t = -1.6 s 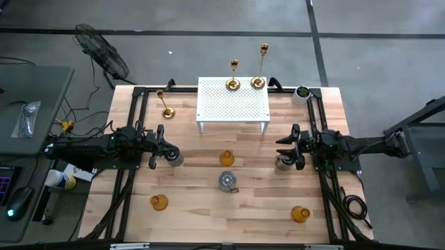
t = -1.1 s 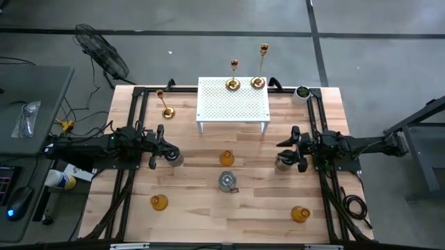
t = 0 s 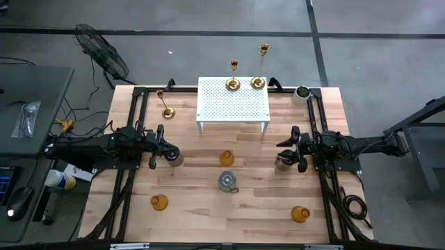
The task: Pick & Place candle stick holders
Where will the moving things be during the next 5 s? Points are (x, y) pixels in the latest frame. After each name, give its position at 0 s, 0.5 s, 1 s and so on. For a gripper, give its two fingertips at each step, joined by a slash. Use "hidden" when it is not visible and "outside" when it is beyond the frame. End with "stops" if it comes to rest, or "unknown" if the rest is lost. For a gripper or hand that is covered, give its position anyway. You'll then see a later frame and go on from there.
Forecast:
gold candlestick holder: (165, 104) (165, 104) (165, 104) (165, 104) (165, 104) (165, 104) (165, 104) (165, 104) (165, 104) (168, 99) (177, 86)
robot's left gripper: (178, 150)/(178, 150) (178, 148)/(178, 148) (175, 125)/(175, 126) (161, 113)/(167, 118) (158, 109)/(165, 111) (159, 103)/(167, 104) (163, 101)/(170, 101) (162, 98)/(168, 98) (164, 98)/(166, 98) (166, 96)/(167, 96) (178, 77)/(178, 77)

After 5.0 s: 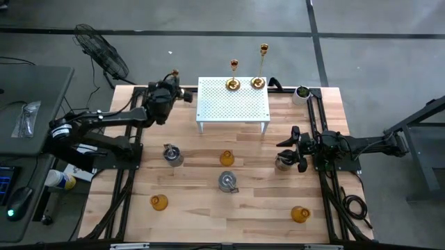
gold candlestick holder: (177, 86) (189, 77) (200, 68) (204, 70) (208, 72) stops
robot's left gripper: (178, 77)/(178, 77) (181, 64)/(182, 64) (200, 59)/(200, 59) (209, 63)/(210, 63) (207, 63)/(208, 63) (208, 64)/(209, 65) (207, 63)/(207, 63) (208, 64)/(209, 64) (208, 65)/(211, 66) (204, 63)/(212, 65) (202, 64)/(213, 68)

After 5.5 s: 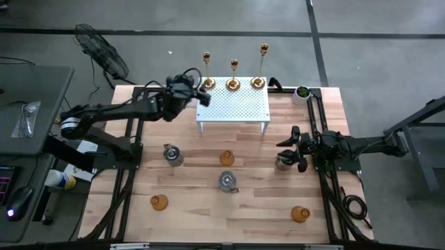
robot's left gripper: (192, 76)/(204, 82) (176, 109)/(185, 118) (168, 131)/(177, 140) (163, 142)/(177, 152) (163, 146)/(177, 156) (165, 148)/(180, 157) (166, 152)/(180, 162) (168, 152)/(182, 161) (170, 152)/(182, 161) (170, 151)/(183, 158) (171, 151)/(186, 154)

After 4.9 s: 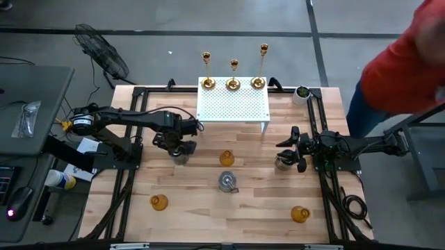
gray glass jar holder: (179, 153) (178, 153) (175, 142) (176, 127) (181, 113) (198, 104) (203, 97) (205, 94) (207, 95) stops
robot's left gripper: (171, 150)/(185, 154) (171, 150)/(185, 154) (169, 138)/(182, 146) (163, 121)/(176, 131) (179, 109)/(193, 118) (195, 99)/(206, 111) (195, 97)/(210, 102) (197, 93)/(212, 98) (198, 93)/(213, 98) (199, 91)/(214, 97) (201, 90)/(215, 97)

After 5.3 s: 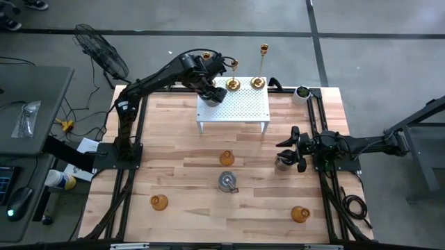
robot's left gripper: (201, 91)/(216, 98) (200, 90)/(216, 97) (197, 86)/(214, 94) (197, 82)/(212, 95) (182, 85)/(197, 101) (189, 111)/(198, 131) (204, 143)/(216, 156) (218, 166)/(232, 177) (220, 170)/(235, 180) (225, 165)/(237, 178) (211, 163)/(221, 179)

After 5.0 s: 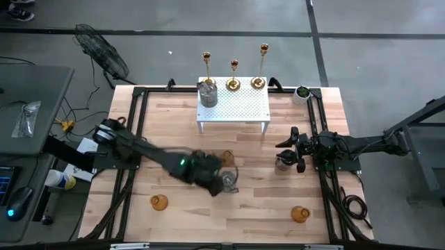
gray glass jar holder: (228, 182) (228, 182) (228, 182) (228, 182) (229, 181) (229, 180) (232, 183) (238, 169) (244, 155) (242, 137) (239, 117)
robot's left gripper: (211, 163)/(221, 179) (216, 175)/(225, 192) (212, 169)/(221, 186) (216, 175)/(222, 193) (220, 174)/(228, 191) (226, 171)/(234, 188) (233, 174)/(240, 190) (236, 171)/(243, 185) (243, 147)/(256, 161) (236, 108)/(253, 114) (228, 93)/(245, 96)

